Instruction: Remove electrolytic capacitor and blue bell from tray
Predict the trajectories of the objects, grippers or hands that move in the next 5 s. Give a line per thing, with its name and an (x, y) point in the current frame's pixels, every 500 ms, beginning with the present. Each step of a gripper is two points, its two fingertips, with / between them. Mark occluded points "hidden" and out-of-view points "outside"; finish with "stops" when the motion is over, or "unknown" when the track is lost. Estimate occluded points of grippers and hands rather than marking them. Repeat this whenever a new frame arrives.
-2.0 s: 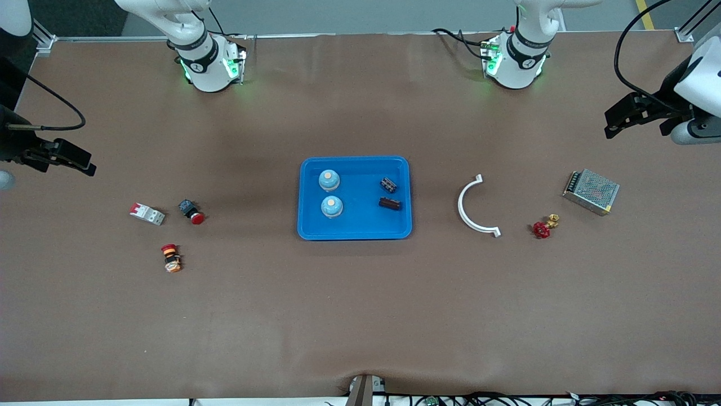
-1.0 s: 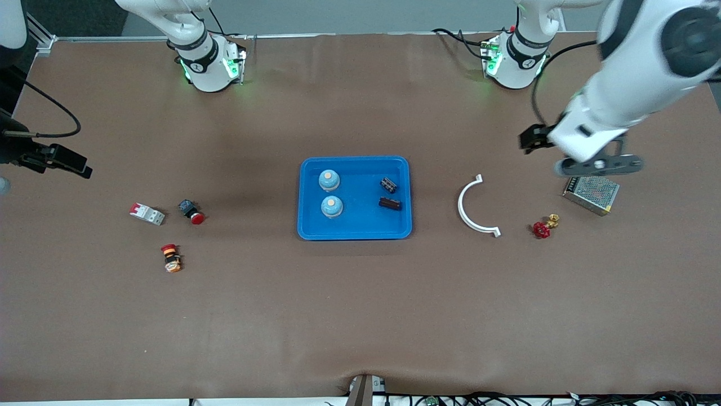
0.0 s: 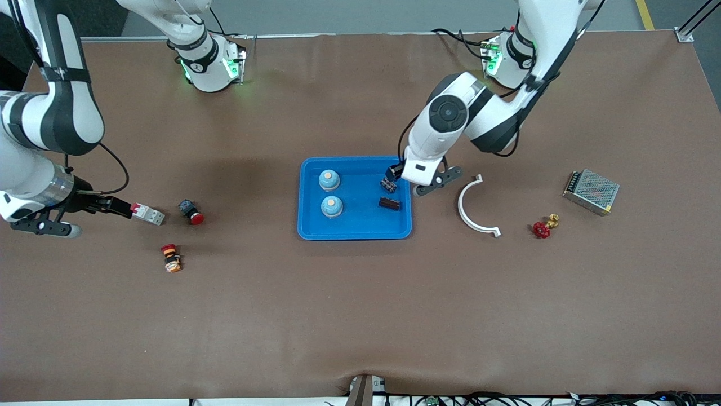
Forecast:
light blue bell: (329, 179) (329, 179) (329, 179) (329, 179) (329, 179) (329, 179) (329, 179) (329, 179) (329, 179) (327, 178) (309, 174)
robot's left gripper: (395, 179)/(418, 167) (379, 188)/(397, 175) (377, 187)/(392, 177) (383, 186)/(391, 180) (400, 193)/(408, 186) (456, 203)/(465, 196) (494, 205)/(503, 199) (499, 202)/(508, 196) (496, 207)/(512, 195) (487, 217)/(512, 197) (447, 218)/(466, 194)
robot's right gripper: (97, 210)/(130, 214) (120, 198)/(149, 206) (196, 175)/(221, 191) (249, 162)/(269, 182) (289, 157)/(304, 178) (305, 161)/(318, 184) (318, 169)/(331, 191) (324, 170)/(337, 192) (327, 175)/(335, 190) (322, 170)/(332, 185) (292, 164)/(308, 176)

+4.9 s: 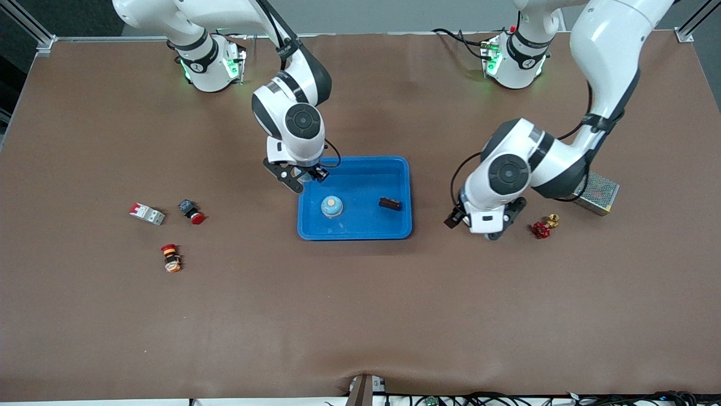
light blue bell: (314, 174) (274, 178) (205, 180) (165, 177) (149, 175) (147, 179) (156, 188) stops
dark brown cylindrical capacitor: (390, 204) (390, 204) (390, 204) hidden hidden hidden hidden hidden (491, 250) stops
robot's left gripper: (453, 218)/(473, 194) (400, 215)/(414, 189) (385, 213)/(394, 190) (385, 211)/(393, 191) (385, 213)/(388, 205) (406, 237)/(410, 228) (459, 252)/(463, 243) (494, 257)/(497, 248) (489, 253)/(493, 245) (492, 267)/(504, 241) (521, 263)/(544, 237)
robot's right gripper: (298, 163)/(313, 176) (261, 171)/(281, 179) (193, 175)/(216, 180) (156, 173)/(177, 176) (137, 172)/(158, 173) (139, 178)/(159, 179) (149, 187)/(168, 188) (152, 190)/(171, 192) (146, 187)/(173, 190) (139, 180)/(167, 183) (153, 169)/(180, 178)

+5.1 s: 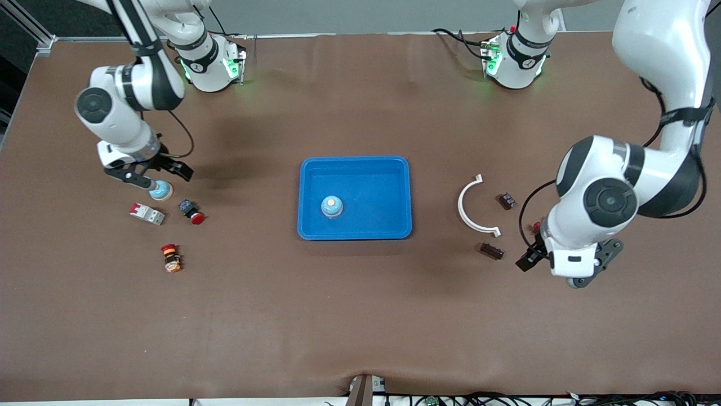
robot's left gripper: (526, 261)/(551, 236) (545, 237)/(579, 216) (564, 201)/(606, 185) (601, 157)/(651, 149) (612, 141)/(662, 136) stops
robot's right gripper: (161, 169)/(188, 179) (218, 167)/(242, 182) (272, 168)/(292, 187) (312, 190)/(329, 210) (322, 198)/(339, 218) (326, 196)/(344, 216) (325, 196)/(343, 216) (327, 199)/(341, 214) (326, 199)/(339, 213) (294, 193)/(312, 205) (221, 221)/(243, 228)

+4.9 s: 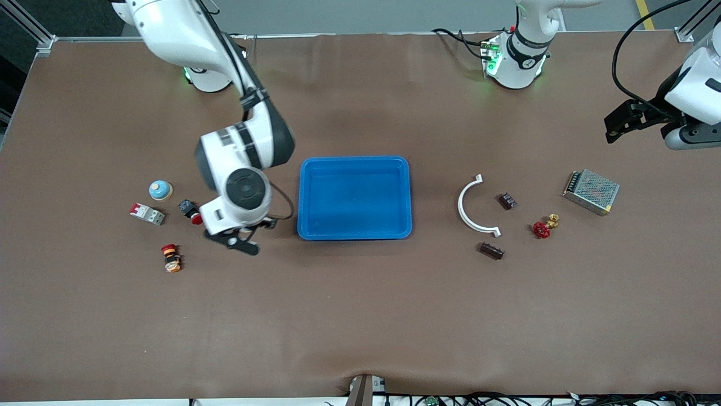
light blue bell: hidden hidden (116, 257) (124, 252) (141, 247) stops
robot's right gripper: (233, 216)/(255, 224) (158, 242)/(183, 246) (105, 254)/(130, 255) (114, 251)/(137, 252) (131, 244)/(152, 245) stops

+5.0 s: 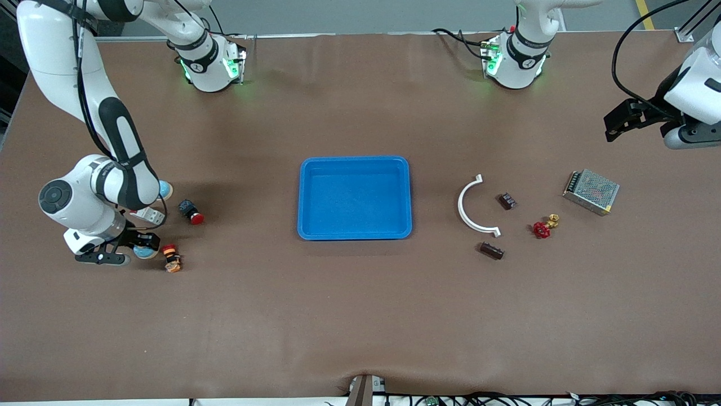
robot's left gripper: (610, 138)/(660, 133) (610, 137)/(660, 133) (610, 137)/(660, 133) (610, 137)/(660, 133) (610, 137)/(660, 133) (610, 137)/(660, 133) (611, 137)/(661, 132) (609, 136)/(658, 132) (605, 129)/(653, 126) (602, 125)/(651, 122) (601, 120)/(650, 118)
robot's right gripper: (135, 247)/(155, 248) (135, 247)/(155, 248) (129, 246)/(158, 248) (125, 251)/(154, 252) (86, 257)/(117, 259) (44, 233)/(79, 233) (30, 194)/(68, 199) (19, 165)/(60, 172) (23, 164)/(63, 170) stops

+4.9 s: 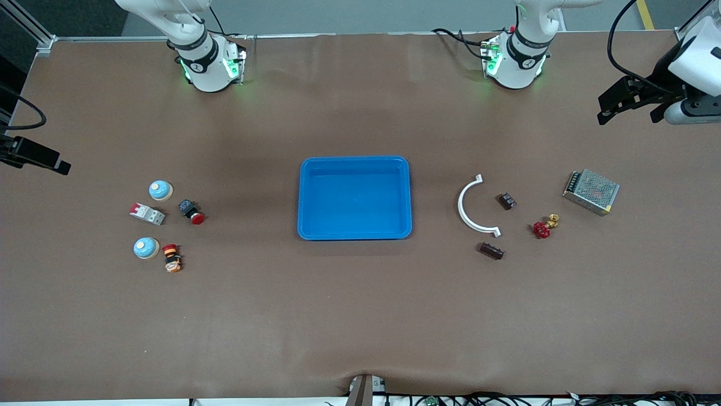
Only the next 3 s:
robot's right gripper: (26, 164)/(68, 170) (6, 157)/(51, 164) outside/(38, 153) outside/(28, 139) (5, 135)/(49, 142) (31, 150)/(73, 157) (44, 156)/(89, 161)

